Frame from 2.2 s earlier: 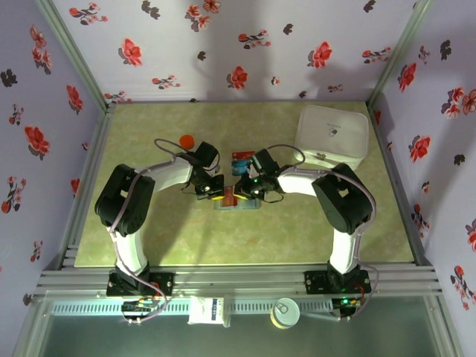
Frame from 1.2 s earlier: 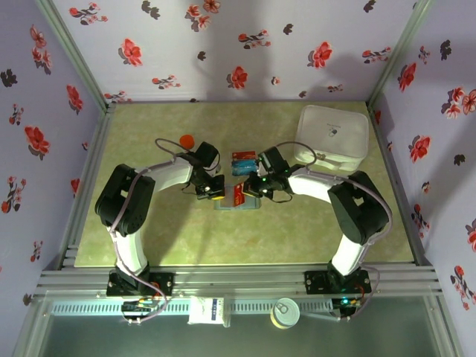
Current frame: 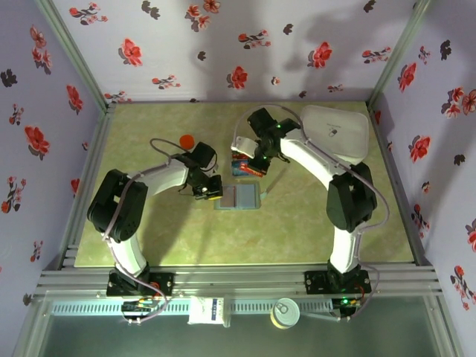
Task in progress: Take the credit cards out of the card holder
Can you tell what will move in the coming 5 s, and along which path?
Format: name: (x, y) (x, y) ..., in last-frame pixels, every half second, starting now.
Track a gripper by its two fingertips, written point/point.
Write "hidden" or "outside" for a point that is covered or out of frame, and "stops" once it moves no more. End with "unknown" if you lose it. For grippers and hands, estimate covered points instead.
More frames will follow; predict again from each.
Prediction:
red credit card: (251, 170) (248, 152) (244, 150) (243, 151) (242, 152) stops
robot's right gripper: (252, 167)/(252, 167) (250, 150)/(250, 150) (246, 147)/(246, 146) (244, 149)/(244, 149) (241, 150)/(241, 150) (241, 150)/(241, 148) (243, 153)/(244, 151) (238, 171)/(238, 171) (232, 189)/(232, 189) (230, 193)/(230, 193) (226, 191)/(230, 192)

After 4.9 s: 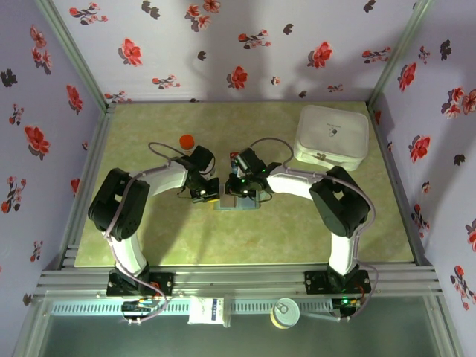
robot's left gripper: (217, 199)/(217, 199) (216, 199)/(216, 199) (216, 199)/(216, 199) (215, 198)/(215, 198) (220, 190)/(220, 190) (222, 190)/(225, 189) (222, 192)/(228, 189) (224, 193)/(230, 191) (227, 194)/(231, 193) (232, 189)/(238, 186) (245, 191)/(254, 188)
robot's right gripper: (227, 192)/(230, 192) (227, 194)/(232, 196) (231, 194)/(236, 195) (234, 193)/(239, 195) (233, 194)/(237, 196) (237, 193)/(239, 195) (239, 194)/(240, 195) (240, 195)/(240, 195) (240, 195)/(240, 195) (244, 183)/(248, 185) (267, 185)/(274, 187)

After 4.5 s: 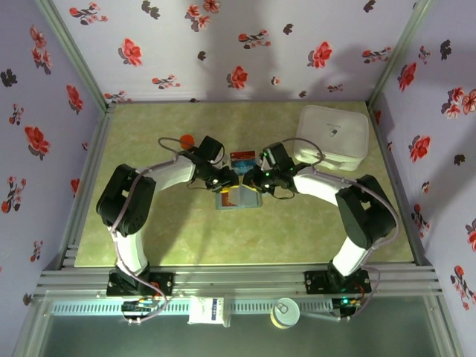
robot's left gripper: (232, 189)/(238, 186) (245, 191)/(254, 187) (247, 195)/(257, 192) (247, 193)/(257, 190) (223, 192)/(230, 189) (220, 196)/(222, 195) stops
robot's right gripper: (244, 183)/(248, 185) (266, 185)/(273, 187) (268, 185)/(275, 187) (266, 185)/(274, 187) (247, 181)/(253, 183) (231, 190)/(236, 191) (231, 191)/(235, 192) (234, 193)/(238, 193) stops

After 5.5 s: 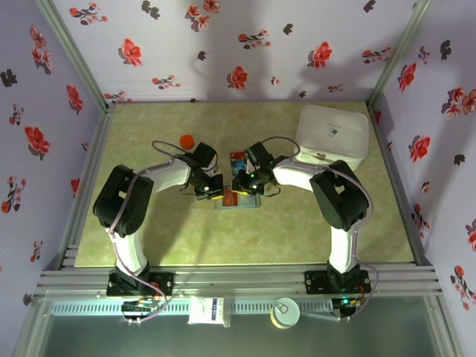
red credit card: (230, 196) (230, 196) (230, 196) (230, 196) (230, 196) (230, 196) (230, 195) (230, 194) (231, 194) (236, 194) (244, 188)
robot's right gripper: (234, 190)/(239, 191) (232, 191)/(237, 192) (233, 191)/(238, 193) (234, 192)/(238, 194) (234, 192)/(238, 194) (234, 192)/(239, 194) (234, 193)/(238, 194) (235, 191)/(237, 193) (236, 191)/(237, 191) (241, 190)/(242, 190) (250, 190)/(250, 190)

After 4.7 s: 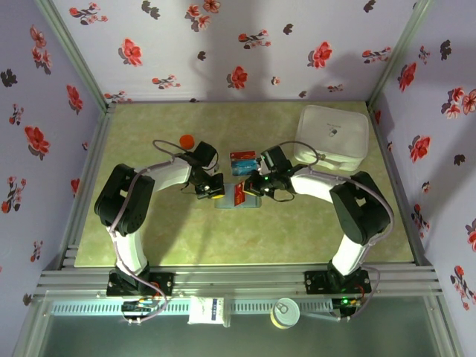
red credit card: (239, 193) (248, 185) (253, 174) (252, 161) (245, 151) (242, 155) stops
robot's right gripper: (245, 190)/(245, 190) (251, 185)/(251, 185) (255, 170)/(255, 170) (253, 157)/(253, 157) (245, 148)/(245, 147) (245, 152)/(245, 149) (246, 151)/(247, 147) (240, 162)/(244, 160) (230, 188)/(235, 189) (222, 198)/(226, 199) (225, 198)/(229, 199)

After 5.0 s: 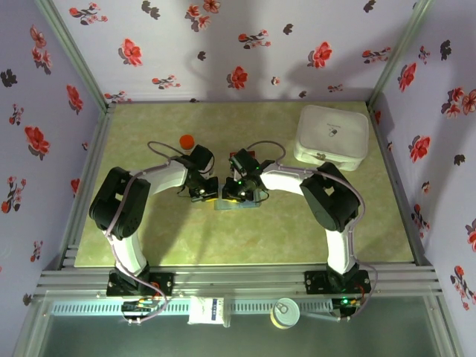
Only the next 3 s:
robot's left gripper: (215, 198)/(215, 198) (210, 196)/(211, 196) (183, 184)/(196, 181) (153, 174)/(179, 171) (129, 174)/(156, 172) (126, 167)/(152, 164) (131, 167)/(157, 166)
robot's right gripper: (225, 198)/(229, 199) (228, 197)/(235, 198) (244, 175)/(262, 177) (282, 169)/(308, 172) (313, 174)/(339, 175) (319, 163)/(345, 167) (320, 163)/(345, 168)

